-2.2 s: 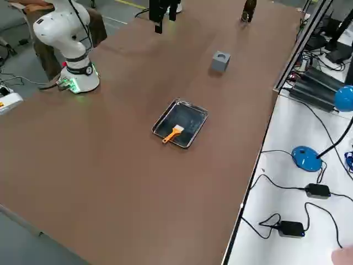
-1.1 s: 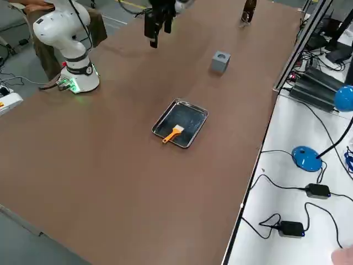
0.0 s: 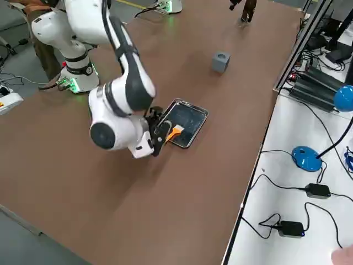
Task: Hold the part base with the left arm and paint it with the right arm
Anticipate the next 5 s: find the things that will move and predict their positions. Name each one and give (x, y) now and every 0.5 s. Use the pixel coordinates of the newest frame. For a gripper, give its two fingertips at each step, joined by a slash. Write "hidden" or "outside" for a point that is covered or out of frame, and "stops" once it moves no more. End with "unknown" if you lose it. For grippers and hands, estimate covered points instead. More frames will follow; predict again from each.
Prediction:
orange paint brush: (174, 134) (174, 134) (174, 134) (174, 134) (174, 134) (174, 133) (174, 133) (175, 130) (176, 128) (176, 126) (179, 125)
left gripper: (164, 126)/(151, 119) (165, 132)/(153, 126) (167, 139)/(155, 132) (168, 141)/(157, 135) (169, 140)/(159, 135) (168, 140)/(163, 136) (168, 139)/(165, 137) (170, 136)/(167, 134) (172, 133)/(169, 131) (175, 129)/(171, 128) (179, 123)/(176, 122)
right gripper: (231, 9)/(232, 10) (228, 21)/(230, 22) (225, 33)/(228, 34) (223, 40)/(225, 41) (220, 42)/(222, 43) (219, 44)/(221, 45) (218, 46)/(220, 47) (220, 47)/(222, 48) (221, 48)/(224, 49) (223, 49)/(225, 50) (223, 50)/(225, 51)

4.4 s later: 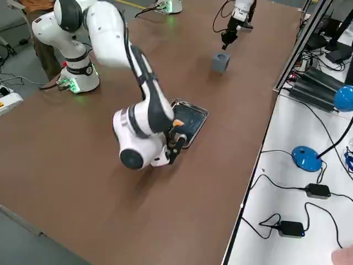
orange paint brush: (176, 126) (178, 125) (180, 125) (184, 119) (188, 112) (189, 112) (188, 115) (183, 124) (191, 112) (199, 100) hidden
left gripper: (174, 130)/(170, 129) (178, 124)/(175, 123) (183, 118)/(179, 117) (188, 110)/(184, 109) (193, 102)/(189, 101) (193, 101)/(190, 100) (192, 105)/(189, 104) (186, 116)/(183, 115) (193, 108)/(189, 107) (200, 99)/(196, 98) (206, 82)/(203, 81)

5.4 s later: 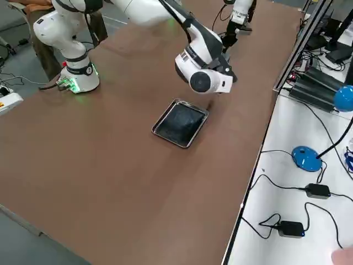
left gripper: (211, 68)/(208, 67) (212, 68)/(209, 67) (213, 68)/(210, 67) (213, 68)/(209, 67) (210, 68)/(207, 67) (207, 68)/(203, 67) (207, 67)/(204, 66) (210, 65)/(206, 64) (212, 63)/(209, 62) (214, 78)/(210, 77) (202, 97)/(198, 96)

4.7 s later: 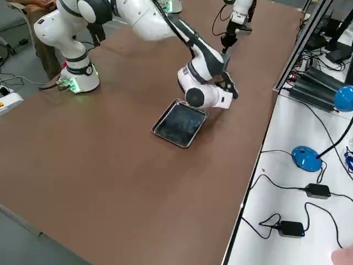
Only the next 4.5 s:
left gripper: (214, 84)/(211, 83) (194, 106)/(190, 105) (173, 129)/(170, 128) (171, 132)/(168, 131) (169, 136)/(165, 134) (167, 138)/(162, 136) (168, 139)/(159, 133) (169, 140)/(156, 131) (171, 91)/(170, 80) (173, 41)/(185, 28)

